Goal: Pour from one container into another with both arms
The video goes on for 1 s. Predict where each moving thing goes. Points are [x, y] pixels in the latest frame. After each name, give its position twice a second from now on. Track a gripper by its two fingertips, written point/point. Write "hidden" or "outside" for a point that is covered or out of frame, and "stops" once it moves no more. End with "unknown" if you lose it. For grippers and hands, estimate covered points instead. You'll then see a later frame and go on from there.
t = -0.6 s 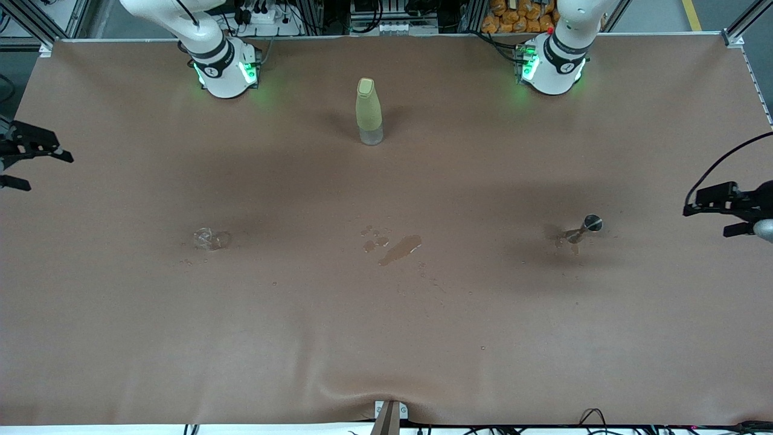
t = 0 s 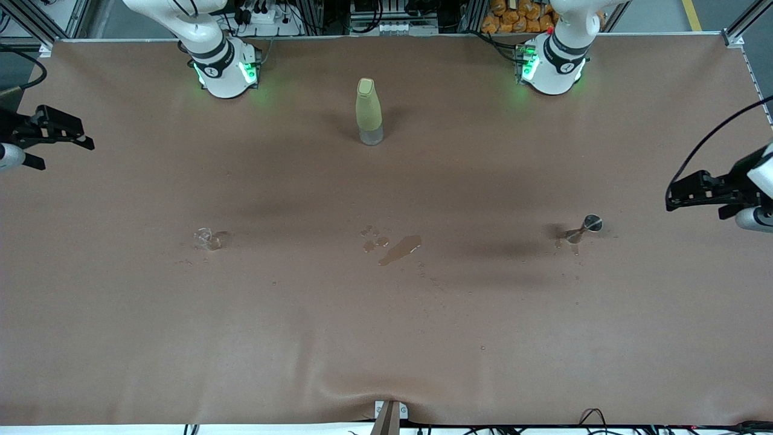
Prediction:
robot's left gripper: [669, 207]/[717, 214] [654, 186]/[704, 188] [652, 162]/[704, 163]
robot's right gripper: [47, 161]/[93, 143] [39, 155]/[86, 142] [33, 141]/[84, 131]

